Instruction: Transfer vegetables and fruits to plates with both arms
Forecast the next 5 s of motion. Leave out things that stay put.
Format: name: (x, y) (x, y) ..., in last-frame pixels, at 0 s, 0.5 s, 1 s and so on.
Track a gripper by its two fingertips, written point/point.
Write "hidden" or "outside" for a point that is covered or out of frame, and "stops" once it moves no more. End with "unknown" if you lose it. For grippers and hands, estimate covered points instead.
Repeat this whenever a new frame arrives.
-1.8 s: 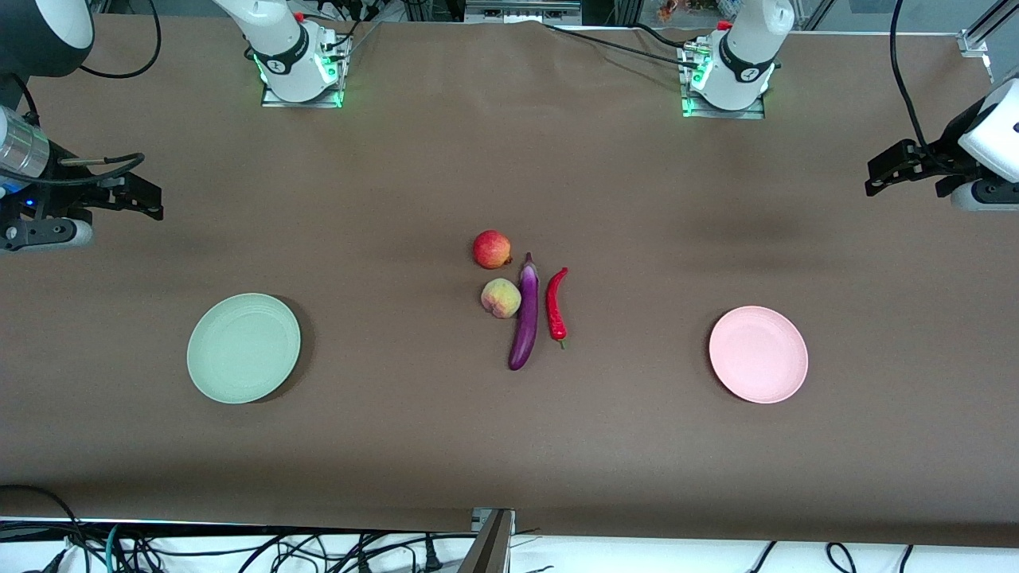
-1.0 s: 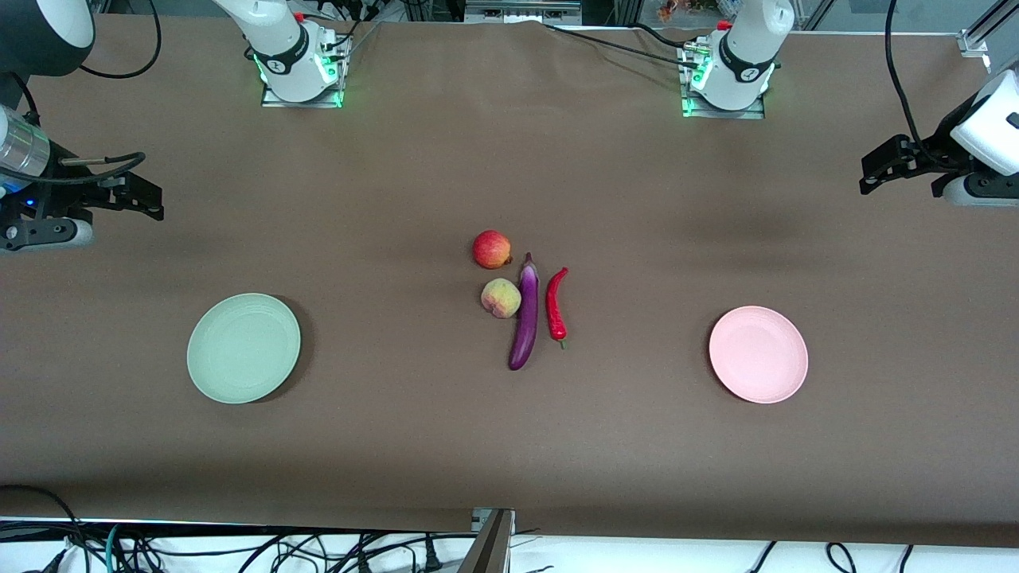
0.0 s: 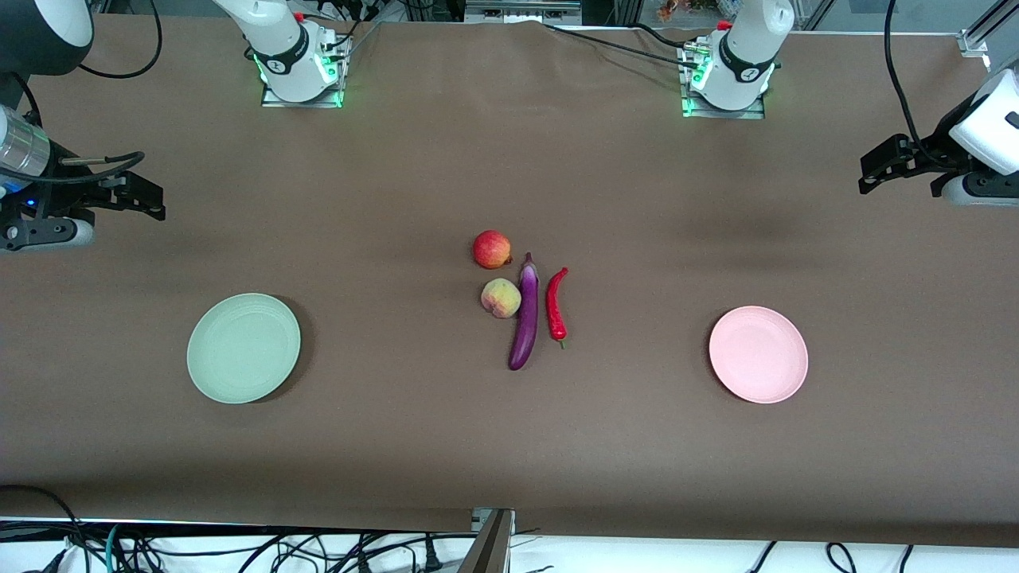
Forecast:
robot's right gripper: (94, 221)/(159, 215) (95, 221)/(160, 215) (95, 221)/(160, 215) (104, 226)/(167, 220) (129, 251)/(188, 244) (197, 252)/(252, 250) (317, 261)/(367, 264) (429, 256)/(474, 261) (461, 253)/(504, 258) (467, 251)/(509, 255) (470, 246)/(510, 249)

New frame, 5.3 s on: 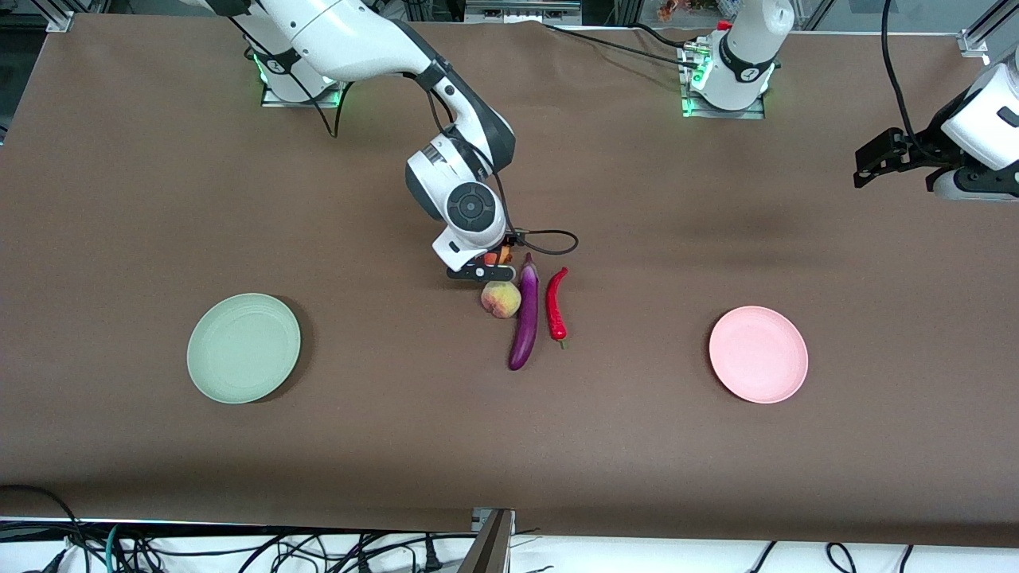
red pomegranate: (492, 248) (492, 248) (468, 255) (409, 272) (349, 290) (272, 321) (221, 344) stops
robot's left gripper: (857, 181)/(923, 184) (857, 180)/(923, 183) (857, 180)/(924, 183) (849, 179)/(916, 183) (827, 176)/(894, 183) (789, 199)/(848, 207) (734, 208)/(792, 215) (625, 255)/(677, 252) (575, 281)/(622, 275) (560, 304)/(603, 297) (551, 313)/(591, 306)
robot's right gripper: (467, 241)/(508, 243) (467, 242)/(507, 244) (472, 245)/(506, 247) (468, 258)/(503, 258) (358, 272)/(397, 273) (234, 317)/(274, 315) (195, 341)/(233, 336) (195, 346)/(234, 341) (197, 348)/(235, 343) (195, 352)/(237, 346) (207, 356)/(253, 347)

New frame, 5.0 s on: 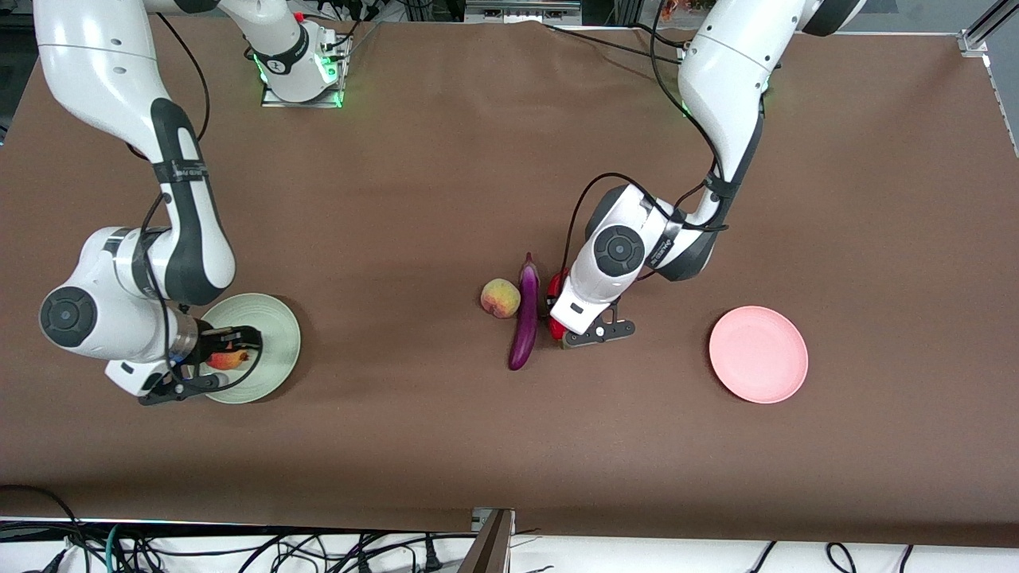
yellow-pink peach: (500, 298) (496, 298) (495, 299) (495, 299) (495, 299) (495, 299) (495, 299) (495, 299) (423, 332) (314, 349) (266, 353)
red chili pepper: (556, 306) hidden hidden hidden hidden (712, 342) (755, 347) (764, 347) (765, 347) (766, 347) hidden
robot's left gripper: (550, 313)/(591, 306) (535, 309)/(574, 302) (545, 312)/(572, 307) (557, 315)/(567, 314) (611, 336)/(621, 334) (701, 346)/(711, 347) (744, 350)/(754, 351) (753, 348)/(763, 349) (752, 346)/(766, 348) (737, 345)/(774, 351) (677, 334)/(718, 337)
robot's right gripper: (213, 356)/(258, 346) (300, 343)/(343, 340) (382, 321)/(424, 324) (434, 305)/(475, 313) (458, 296)/(498, 304) (466, 294)/(505, 304) (477, 292)/(515, 301) (479, 295)/(513, 304) (424, 323)/(460, 331) (289, 350)/(327, 347) (239, 352)/(275, 345)

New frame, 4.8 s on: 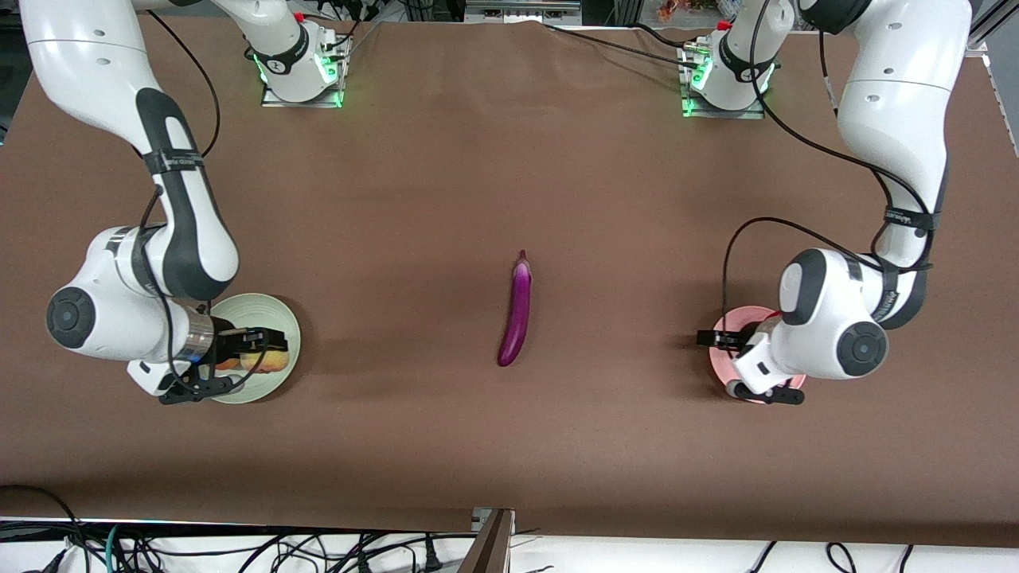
purple eggplant: (516, 310) (516, 310) (516, 310) (516, 310) (517, 311) (549, 318) (638, 345) (701, 355) (742, 352) (746, 352) (751, 355)
robot's left gripper: (702, 339)/(743, 344) (620, 318)/(662, 313) (532, 289)/(573, 279) (504, 285)/(544, 274) (502, 295)/(538, 286) (519, 310)/(535, 306) (604, 336)/(619, 334) (729, 350)/(744, 353) (737, 342)/(751, 346) (736, 342)/(763, 350) (746, 343)/(785, 354)
robot's right gripper: (246, 354)/(283, 347) (247, 354)/(282, 348) (251, 354)/(286, 347) (228, 359)/(269, 349) (187, 331)/(234, 317) (142, 290)/(195, 274) (120, 235)/(178, 225) (120, 203)/(183, 191) (103, 185)/(167, 176) (88, 185)/(155, 177) (85, 185)/(152, 177)

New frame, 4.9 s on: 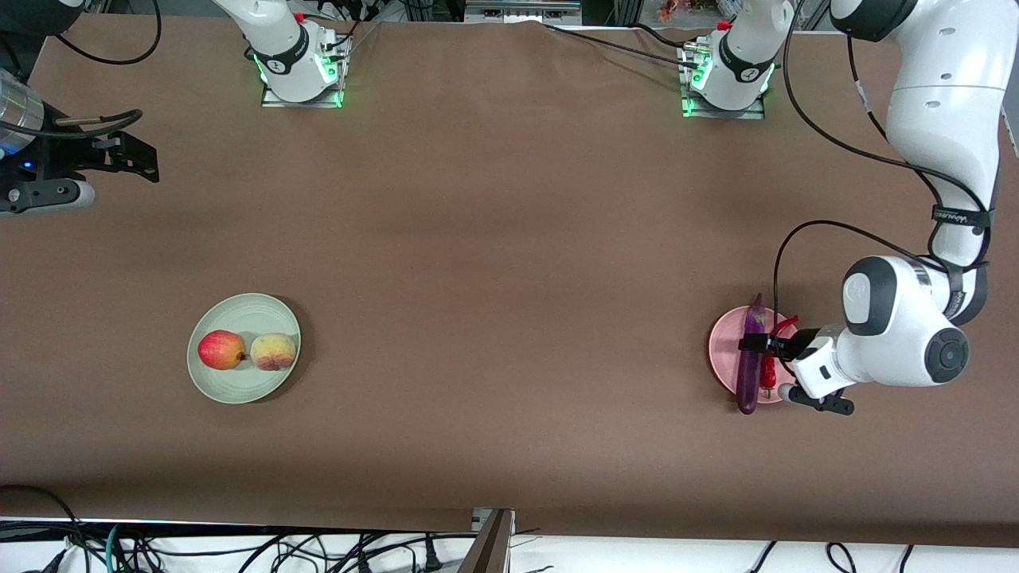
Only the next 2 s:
robot's left gripper: (742, 344)/(780, 355) (781, 324)/(828, 341) (826, 239)/(888, 257) (815, 200)/(878, 209) (829, 192)/(893, 199)

